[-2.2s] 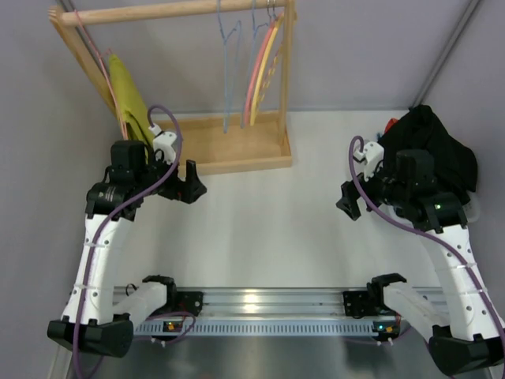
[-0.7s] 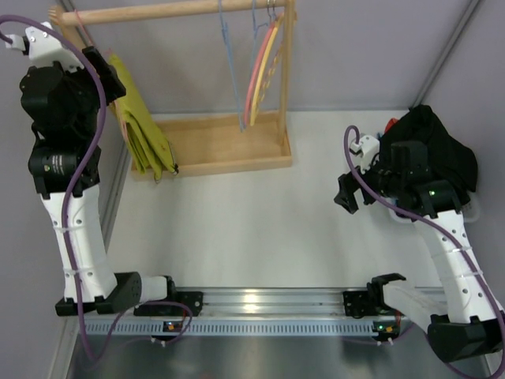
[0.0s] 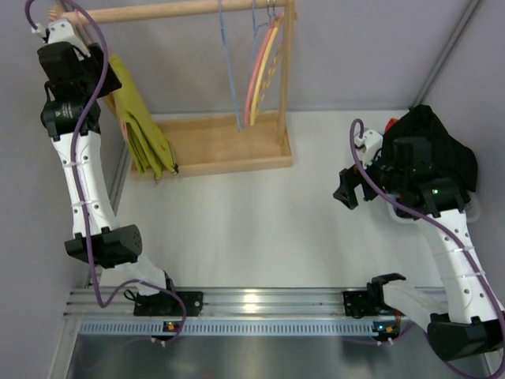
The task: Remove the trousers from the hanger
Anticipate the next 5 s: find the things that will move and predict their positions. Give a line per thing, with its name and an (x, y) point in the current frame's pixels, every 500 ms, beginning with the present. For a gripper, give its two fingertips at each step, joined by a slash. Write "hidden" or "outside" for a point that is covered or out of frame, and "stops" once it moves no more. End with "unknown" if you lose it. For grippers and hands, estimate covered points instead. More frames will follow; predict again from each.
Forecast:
yellow-green trousers: (142, 125) (142, 125) (144, 121) (144, 112) (160, 143) (165, 168) (164, 172) (163, 166) (163, 160) stops
pink wire hanger: (108, 77) (108, 77) (109, 74) (113, 67) (127, 99) (133, 124) stops
robot's left gripper: (88, 81)/(112, 74) (100, 70)/(108, 68) (107, 63)/(107, 62) (109, 49)/(109, 49) (125, 86)/(125, 86) (131, 105)/(132, 105) stops
robot's right gripper: (334, 194)/(356, 178) (334, 194)/(356, 178) (333, 193)/(356, 177) (333, 192)/(356, 176) (323, 178)/(344, 158) (235, 191)/(251, 160) (171, 202)/(185, 170) (151, 214)/(163, 179) (161, 187)/(176, 159) (168, 181)/(184, 156) (169, 174)/(186, 149)

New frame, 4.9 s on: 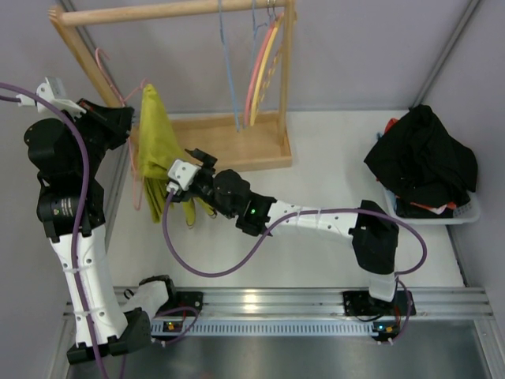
yellow-green trousers: (166, 159) (167, 158) (168, 162) (168, 165) (168, 164) (165, 164) (165, 166) (168, 167) (172, 165) (173, 164) (179, 170)
pink wire hanger: (133, 125) (133, 125) (135, 126) (136, 127) (136, 127) (137, 126) (137, 126) (138, 126) (139, 126) (140, 126) (145, 140)
robot's left gripper: (129, 109)/(130, 109) (130, 109)/(131, 108) (132, 109)/(132, 109) (133, 109)/(134, 109) (134, 109)/(134, 109) (134, 108)/(135, 108) (135, 109)/(135, 108) (135, 109)/(135, 109) (135, 110)/(136, 110) (136, 110)/(136, 110) (141, 119)/(141, 119)
robot's right gripper: (168, 175)/(185, 150) (170, 170)/(187, 146) (165, 174)/(181, 147) (159, 186)/(173, 155) (159, 184)/(175, 153) (157, 181)/(175, 151) (151, 184)/(169, 154) (148, 190)/(166, 160) (161, 185)/(171, 168) (168, 171)/(169, 170) (174, 161)/(174, 160)

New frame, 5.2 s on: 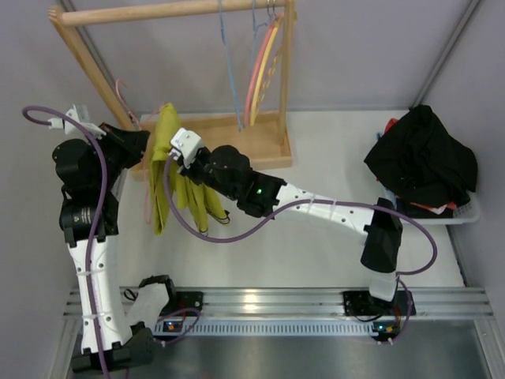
yellow-green trousers: (181, 174) (194, 150) (233, 142) (322, 143) (436, 149) (459, 177) (463, 180) (446, 152) (439, 152) (434, 153) (432, 154)
pink wire hanger: (148, 148) (154, 169) (158, 179) (159, 176) (159, 171) (158, 162) (156, 154) (155, 145) (157, 125) (164, 95) (179, 70)
robot's left gripper: (146, 132)/(146, 132) (153, 151)/(153, 151) (158, 162)/(159, 161) (158, 161)/(158, 161) (158, 155)/(158, 155) (154, 145)/(154, 145) (154, 139)/(155, 139) (152, 131)/(152, 131) (152, 114)/(152, 113) (158, 81)/(158, 81) (177, 51)/(178, 51)
robot's right gripper: (176, 155)/(177, 154) (186, 127)/(187, 126) (234, 113)/(235, 112) (315, 122)/(315, 121) (458, 139)/(459, 139) outside (501, 152)/(503, 153) (433, 115)/(434, 115) (399, 118)/(429, 116) (425, 93)/(467, 93) (425, 97)/(469, 98)

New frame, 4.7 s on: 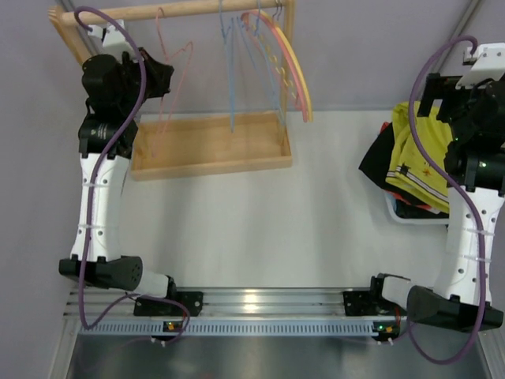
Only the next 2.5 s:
pink wire hanger: (170, 81) (184, 63) (200, 55) (213, 56) (215, 58) (223, 60)
robot's left gripper: (169, 67)/(169, 67) (183, 45)/(183, 45) (201, 48)/(201, 48) (212, 52)/(221, 53) (190, 64)/(222, 67) (142, 109)/(174, 108)
robot's right gripper: (428, 91)/(472, 91) (424, 99)/(469, 99) (420, 100)/(464, 100) (415, 102)/(458, 101) (404, 115)/(442, 115) (384, 129)/(416, 126)

